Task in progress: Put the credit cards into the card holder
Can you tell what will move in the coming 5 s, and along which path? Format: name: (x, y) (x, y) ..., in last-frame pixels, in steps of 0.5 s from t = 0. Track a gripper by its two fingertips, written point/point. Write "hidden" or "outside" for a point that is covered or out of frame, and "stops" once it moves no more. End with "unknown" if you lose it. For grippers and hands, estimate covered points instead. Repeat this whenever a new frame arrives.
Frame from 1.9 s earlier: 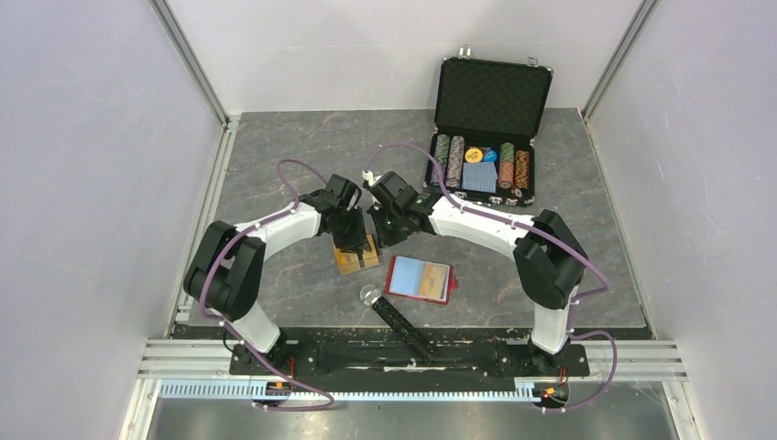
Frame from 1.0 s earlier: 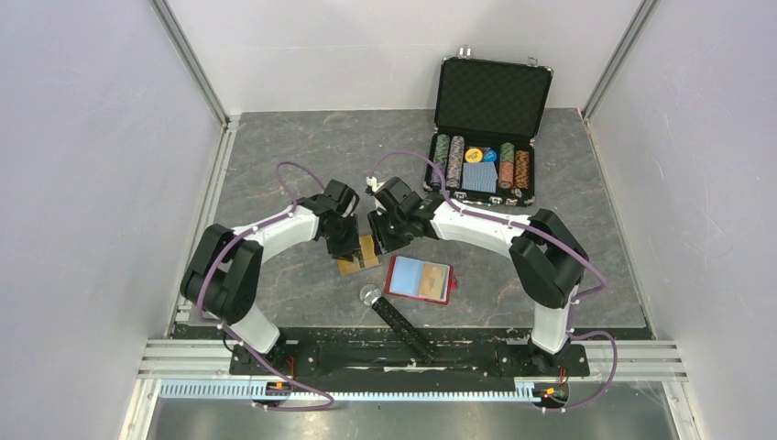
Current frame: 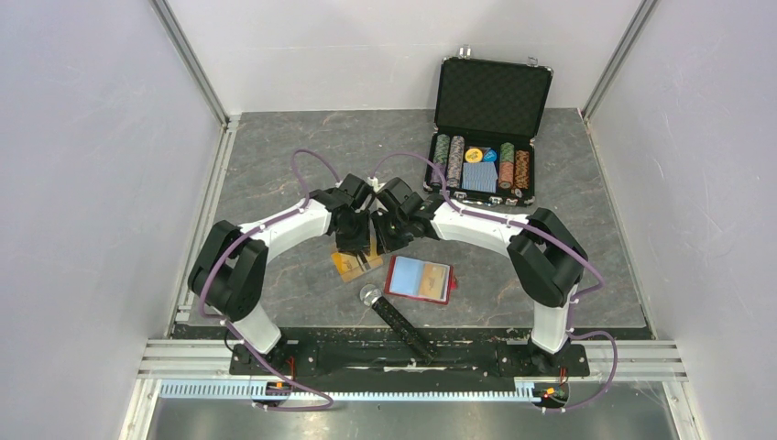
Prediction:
orange credit card with black stripe: (370, 253) (370, 253) (370, 253) (370, 253) (370, 252) (369, 248) (369, 240) (368, 235) (372, 231) (398, 245) (400, 249)
robot's left gripper: (358, 254)/(368, 253) (359, 260)/(360, 259) (360, 259)/(360, 259) (360, 259)/(365, 258) (360, 256)/(361, 256) (361, 252)/(368, 251) (369, 242)/(374, 241) (368, 241)/(368, 241) (363, 223)/(363, 223) (391, 242)/(391, 242) (391, 246)/(393, 245)
robot's right gripper: (379, 251)/(381, 251) (380, 251)/(380, 251) (380, 251)/(380, 251) (380, 251)/(380, 251) (380, 251)/(380, 251) (380, 251)/(380, 251) (379, 252)/(380, 252) (376, 252)/(383, 250) (379, 235)/(403, 228) (406, 249)/(413, 246) (404, 251)/(404, 251)

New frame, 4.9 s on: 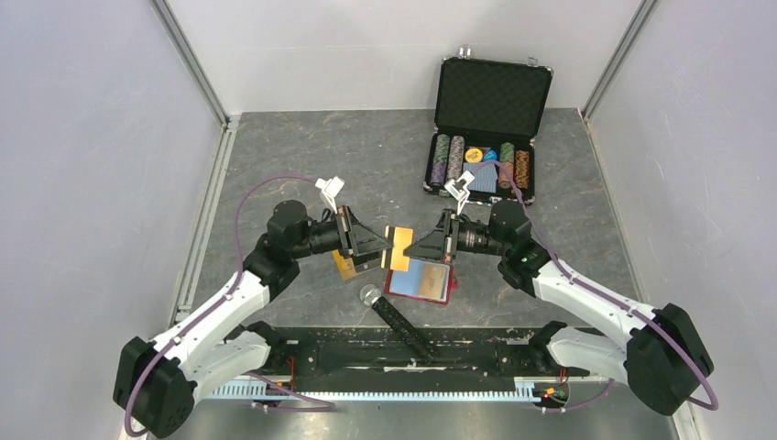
orange credit card with black stripe: (398, 248) (408, 252) (430, 268) (431, 274) (429, 284) (427, 284) (424, 280) (422, 276) (418, 275) (415, 274) (422, 274)
robot's left gripper: (390, 243)/(392, 243) (382, 253)/(391, 250) (383, 270)/(385, 270) (378, 261)/(378, 261) (379, 272)/(380, 272) (382, 274)/(382, 274) (383, 275)/(383, 275) (384, 275)/(384, 275) (384, 275)/(384, 275) (383, 275)/(387, 275) (383, 267)/(395, 267)
robot's right gripper: (404, 251)/(404, 251) (415, 254)/(415, 254) (436, 269)/(436, 269) (436, 275)/(436, 275) (434, 284)/(434, 284) (431, 284)/(431, 284) (428, 280)/(428, 280) (426, 273)/(426, 273) (420, 275)/(420, 275) (415, 277)/(418, 279) (415, 273)/(431, 274)

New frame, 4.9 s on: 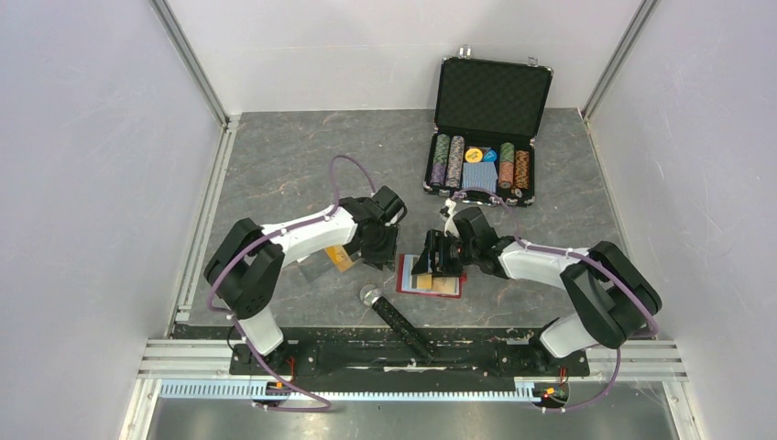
orange credit card with black stripe: (421, 273) (422, 275) (422, 275) (425, 275) (433, 276) (434, 277) (435, 276) (439, 273) hidden hidden hidden
red card holder: (430, 276) (432, 276) (432, 277) (436, 277) (444, 277) (446, 277) (447, 276) (444, 278) (427, 287) (423, 293) (425, 295)
robot's left gripper: (383, 267)/(393, 268) (394, 270)/(407, 269) (399, 270)/(410, 267) (403, 269)/(410, 268) (402, 269)/(412, 267) (406, 273)/(418, 271) (414, 273)/(426, 270) (423, 264)/(433, 261) (432, 263)/(441, 259) (425, 277)/(430, 275) (426, 284)/(426, 284)
robot's right gripper: (414, 271)/(429, 273) (417, 276)/(429, 276) (410, 276)/(423, 277) (410, 278)/(435, 275) (417, 277)/(443, 271) (444, 272)/(471, 268) (461, 274)/(476, 272) (459, 273)/(470, 272) (435, 287)/(443, 287) (437, 295)/(447, 295) (435, 279)/(440, 279)

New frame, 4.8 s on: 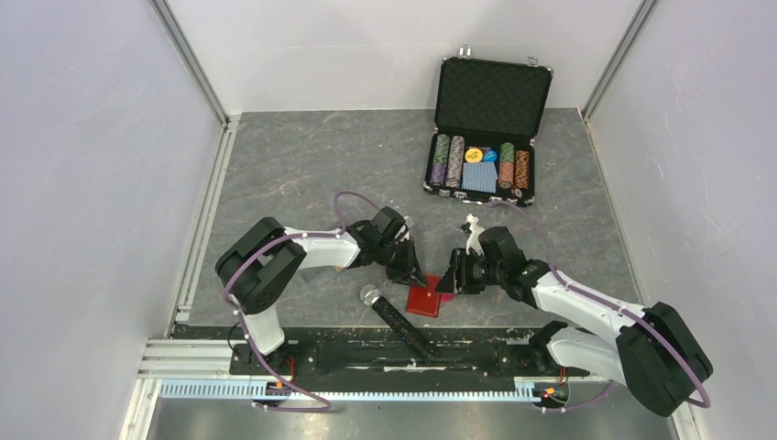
robot's left gripper: (426, 285)/(426, 285) (425, 284)/(428, 283) (430, 287)/(438, 286) (448, 290)/(456, 290) (443, 292)/(443, 292) (440, 288)/(440, 288) (432, 291)/(432, 291) (427, 288)/(427, 288) (429, 290)/(429, 290) (423, 287)/(423, 287) (420, 288)/(420, 288)
robot's right gripper: (436, 289)/(444, 289) (436, 280)/(439, 280) (437, 278)/(438, 278) (436, 277)/(438, 277) (436, 275)/(437, 275) (436, 275)/(437, 275) (436, 274)/(437, 274) (437, 274)/(438, 274) (427, 274)/(427, 274) stops

